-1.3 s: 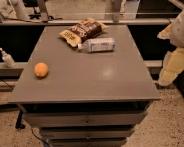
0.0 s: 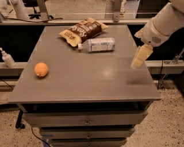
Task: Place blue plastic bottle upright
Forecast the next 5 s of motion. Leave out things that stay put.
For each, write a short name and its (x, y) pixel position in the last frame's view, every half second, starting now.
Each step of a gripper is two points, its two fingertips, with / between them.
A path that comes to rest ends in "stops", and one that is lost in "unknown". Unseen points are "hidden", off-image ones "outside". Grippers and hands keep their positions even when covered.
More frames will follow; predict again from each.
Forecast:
clear plastic bottle with blue label: (98, 45) (98, 45) (98, 45) (98, 45) (98, 45) (98, 45) (98, 45) (98, 45) (97, 44) (99, 39) (101, 34)
robot gripper with yellow fingers: (133, 67)/(135, 36) (123, 61)/(125, 31) (114, 54)/(115, 27) (106, 51)/(106, 24) (101, 52)/(100, 27) (97, 54)/(94, 29) (95, 55)/(92, 32) (94, 54)/(92, 37) (93, 53)/(92, 40) (94, 46)/(93, 34) (95, 39)/(95, 28)

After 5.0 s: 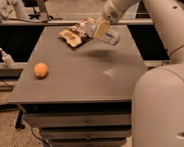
clear plastic bottle with blue label: (101, 34) (105, 29) (110, 25) (111, 33) (114, 38) (116, 42) (117, 44) (117, 45) (118, 43) stops
robot gripper with yellow fingers: (95, 39)/(95, 28) (99, 34)/(100, 23) (102, 29)/(105, 18) (105, 35)/(109, 26) (108, 40)/(113, 32) (111, 44)/(117, 35) (112, 45)/(118, 37) (113, 45)/(119, 37) (113, 45)/(119, 37) (115, 47)/(122, 37) (118, 53)/(128, 37)

